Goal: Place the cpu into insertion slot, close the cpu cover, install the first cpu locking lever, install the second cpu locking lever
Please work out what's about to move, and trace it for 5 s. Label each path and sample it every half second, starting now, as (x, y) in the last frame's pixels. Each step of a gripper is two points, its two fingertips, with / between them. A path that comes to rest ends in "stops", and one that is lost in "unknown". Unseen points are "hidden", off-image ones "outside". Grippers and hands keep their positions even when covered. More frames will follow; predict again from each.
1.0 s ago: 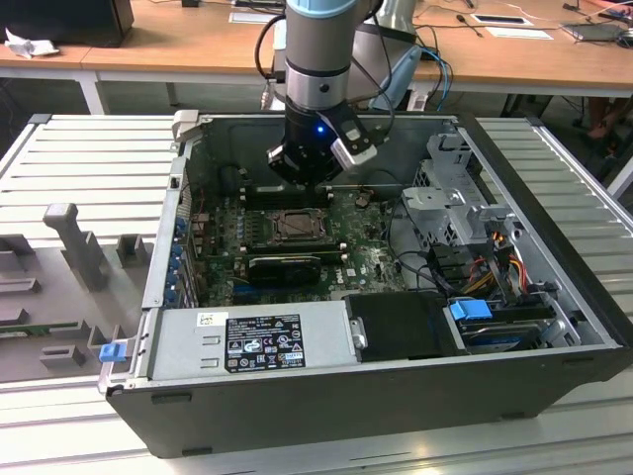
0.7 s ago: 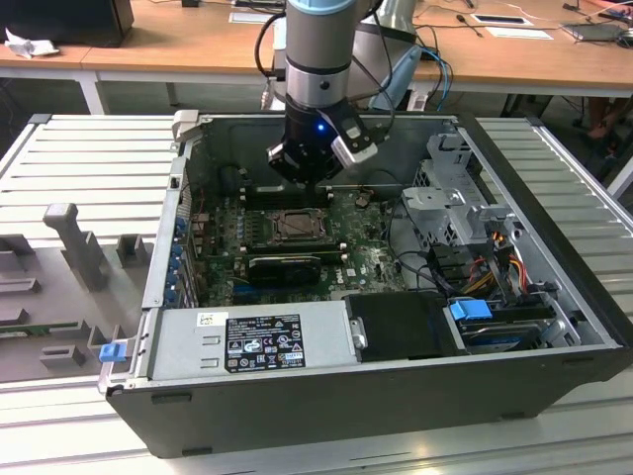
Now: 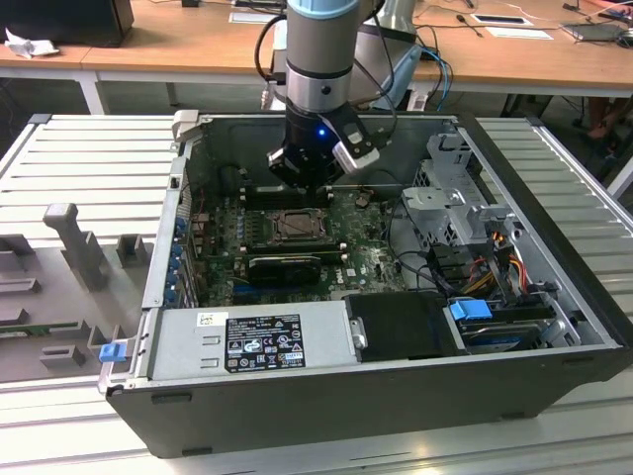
gripper: (309, 204)/(309, 204) (310, 208)/(310, 208) (310, 211)/(310, 211) (311, 213)/(311, 213) (311, 207)/(311, 207) (312, 210)/(311, 210) (312, 213)/(312, 213) (313, 219)/(312, 219) (312, 223)/(311, 223) (308, 225)/(308, 225) (294, 229)/(293, 229)

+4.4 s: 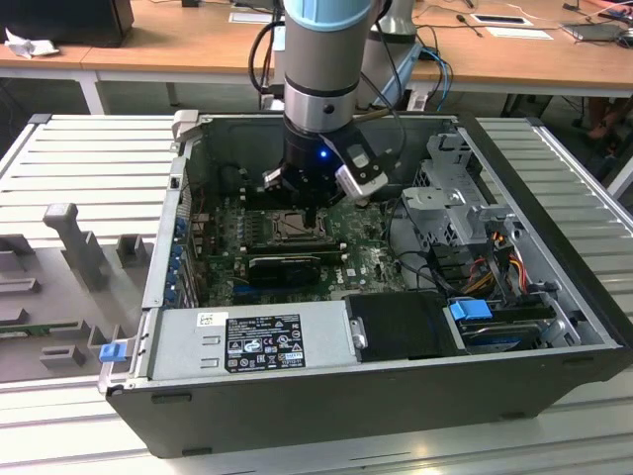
metal cpu locking lever: (310, 230) (307, 231) (304, 233) (301, 235) (300, 236) (299, 237) stops
gripper: (309, 225)/(309, 225) (297, 228)/(297, 228) (291, 231)/(291, 231) (291, 230)/(290, 230) (287, 234)/(286, 234) (285, 238)/(285, 238) (279, 241)/(278, 241) (275, 242)/(275, 242) stops

